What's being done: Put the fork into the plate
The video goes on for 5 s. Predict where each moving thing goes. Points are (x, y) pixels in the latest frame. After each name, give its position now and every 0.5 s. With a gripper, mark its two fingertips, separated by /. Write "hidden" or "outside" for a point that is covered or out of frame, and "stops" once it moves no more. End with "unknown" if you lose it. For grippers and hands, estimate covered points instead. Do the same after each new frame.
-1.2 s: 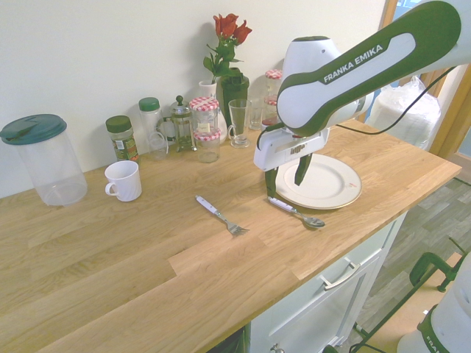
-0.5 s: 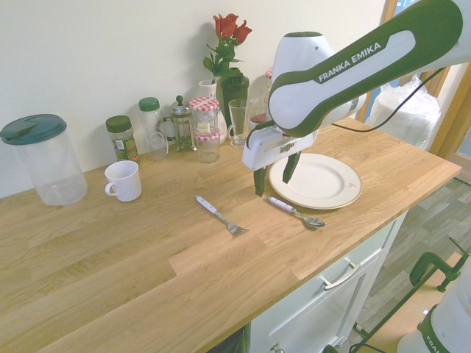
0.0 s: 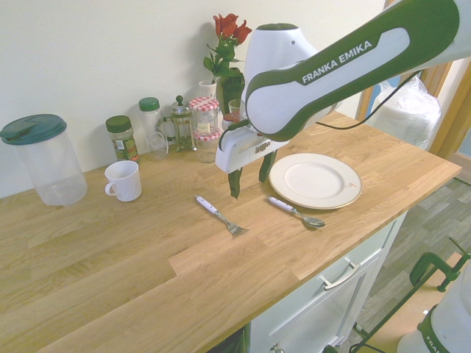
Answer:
fork with white handle: (221, 216) (221, 216) (221, 216) (221, 216) (220, 217) (220, 217) (220, 214) (236, 201) (274, 180) (301, 173) (310, 178)
robot gripper: (235, 198)/(262, 182) (208, 210)/(235, 192) (197, 216)/(224, 199) (199, 215)/(220, 203) (202, 214)/(215, 207) (204, 212)/(210, 209) (205, 208)/(212, 205) (221, 195)/(228, 192) (260, 172)/(268, 169) (288, 165)/(295, 162) (297, 170)/(305, 168)

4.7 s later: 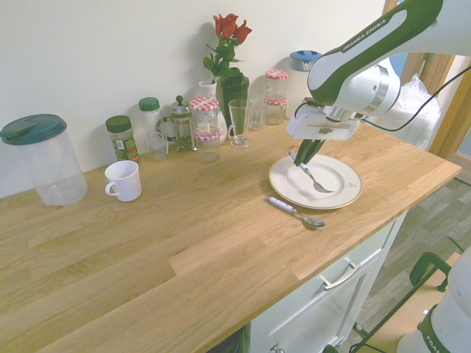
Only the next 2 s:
fork with white handle: (309, 174) (310, 180) (311, 182) stops
robot gripper: (296, 165)/(304, 163) (298, 172)/(305, 171) (299, 175)/(307, 173) (299, 176)/(309, 174) (297, 176)/(313, 174)

